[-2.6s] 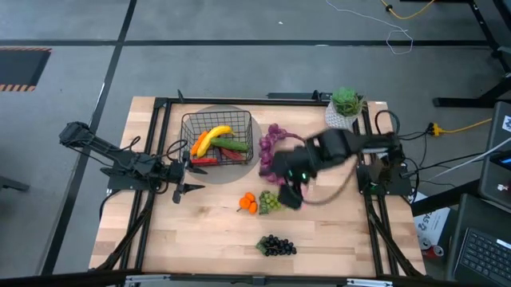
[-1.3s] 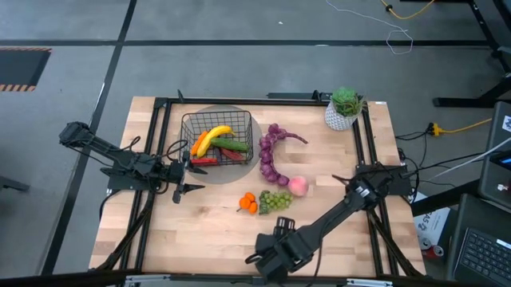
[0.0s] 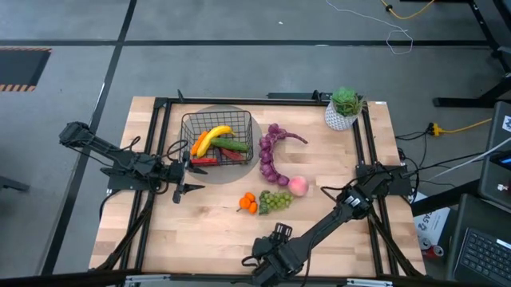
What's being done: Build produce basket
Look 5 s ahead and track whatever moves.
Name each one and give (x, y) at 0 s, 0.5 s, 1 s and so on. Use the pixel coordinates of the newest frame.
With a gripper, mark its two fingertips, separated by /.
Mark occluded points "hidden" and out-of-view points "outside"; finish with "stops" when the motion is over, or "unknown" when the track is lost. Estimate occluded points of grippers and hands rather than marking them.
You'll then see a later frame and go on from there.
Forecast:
robot's right gripper: (269, 257)/(274, 242) (276, 253)/(281, 239) (274, 248)/(281, 237) (277, 236)/(280, 232) (264, 206)/(267, 202) (251, 171)/(253, 167) (229, 143)/(232, 139) (226, 139)/(233, 131) (244, 142)/(251, 134) (268, 157)/(274, 146) (272, 189)/(274, 175)

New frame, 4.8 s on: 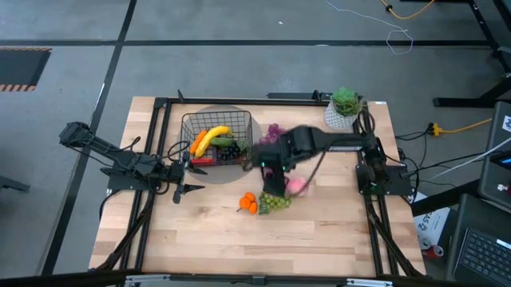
robot's right gripper: (270, 179)/(273, 166) (265, 189)/(268, 175) (236, 212)/(236, 199) (237, 218)/(235, 206) (247, 215)/(245, 203) (251, 212)/(250, 200) (249, 203)/(252, 192) (244, 195)/(250, 185) (245, 195)/(251, 185) (246, 195)/(251, 186) (245, 197)/(250, 191)

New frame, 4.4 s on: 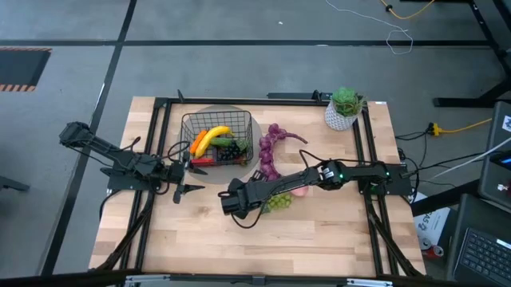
small orange fruit cluster: hidden hidden hidden (240, 184) (232, 159) (208, 153) (200, 151) stops
robot's right gripper: (246, 195)/(252, 186) (246, 196)/(250, 189) (240, 197)/(245, 191) (240, 183)/(246, 176) (224, 135)/(231, 127) (225, 133)/(233, 121) (263, 137)/(271, 126) (278, 166)/(283, 153) (310, 165)/(318, 155) (276, 193)/(282, 183) (259, 205)/(263, 194)

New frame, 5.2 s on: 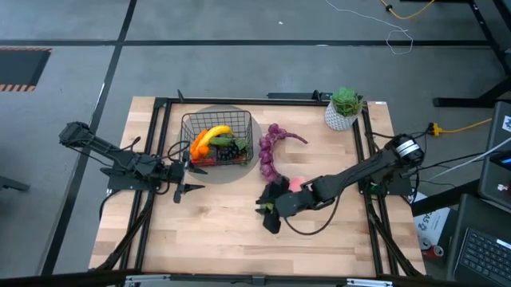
green grape bunch: (275, 202) (275, 202) (275, 202) (275, 200) (271, 195) (255, 179) (238, 161) (223, 143) (217, 133) (214, 129) (209, 129)
robot's right gripper: (256, 210)/(260, 199) (273, 205)/(276, 194) (275, 211)/(278, 199) (274, 209)/(277, 201) (271, 203)/(271, 203) (259, 188)/(260, 187) (238, 164)/(238, 164) (233, 147)/(234, 146) (224, 139)/(225, 136) (224, 128)/(225, 125) (215, 136)/(216, 134)

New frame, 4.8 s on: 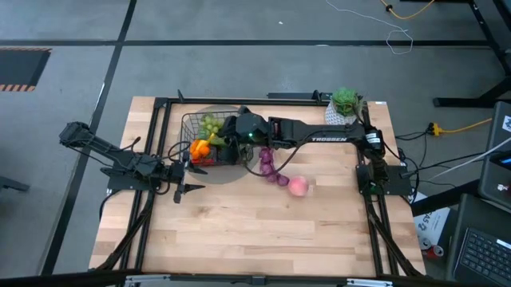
green grape bunch: (211, 128) (208, 130) (204, 135) (207, 151) (208, 155) stops
robot's right gripper: (217, 134)/(218, 131) (213, 135)/(214, 133) (210, 140)/(211, 138) (210, 140)/(211, 134) (220, 141)/(226, 130) (238, 151)/(243, 139) (282, 155)/(289, 144) (251, 164)/(256, 152) (248, 157)/(253, 147) (247, 163)/(252, 152) (240, 179)/(242, 167)

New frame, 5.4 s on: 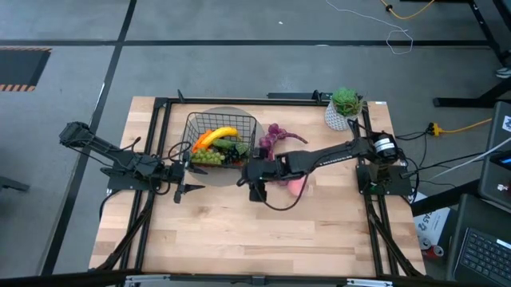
robot's right gripper: (245, 182)/(246, 170) (244, 179)/(246, 167) (260, 182)/(262, 170) (298, 186)/(301, 174) (310, 195)/(316, 185) (308, 200)/(314, 193) (302, 193)/(308, 186) (302, 191)/(307, 185) (301, 189)/(301, 189) (292, 190)/(292, 190) (305, 187)/(305, 187)

